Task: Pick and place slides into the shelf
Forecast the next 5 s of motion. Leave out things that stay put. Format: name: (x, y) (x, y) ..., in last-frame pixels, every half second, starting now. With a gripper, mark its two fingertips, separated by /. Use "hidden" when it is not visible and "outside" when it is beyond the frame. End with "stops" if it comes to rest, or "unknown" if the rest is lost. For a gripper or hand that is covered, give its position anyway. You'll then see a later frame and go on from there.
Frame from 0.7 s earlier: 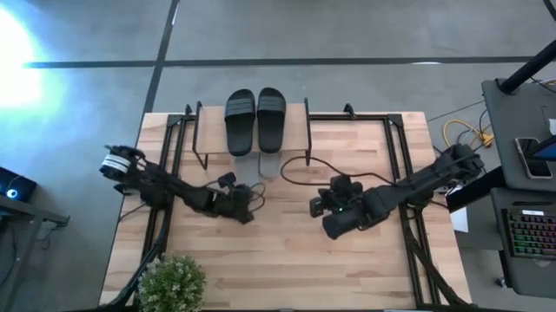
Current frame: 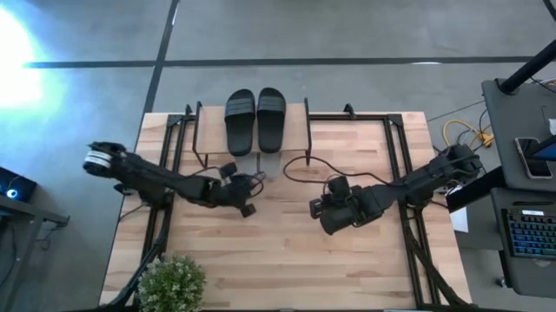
robot's left gripper: (257, 185)/(257, 185) (230, 188)/(230, 188) (218, 174)/(218, 174) (245, 186)/(245, 186) (261, 176)/(261, 176) (234, 165)/(234, 165) (213, 166)/(213, 166) (213, 177)/(213, 177) (218, 184)/(218, 184) stops
robot's right gripper: (322, 195)/(322, 195) (304, 194)/(304, 194) (304, 188)/(304, 188) (281, 201)/(281, 201) (298, 192)/(298, 192) (332, 177)/(332, 177) (349, 171)/(349, 171) (354, 179)/(354, 179) (355, 182)/(355, 182) stops

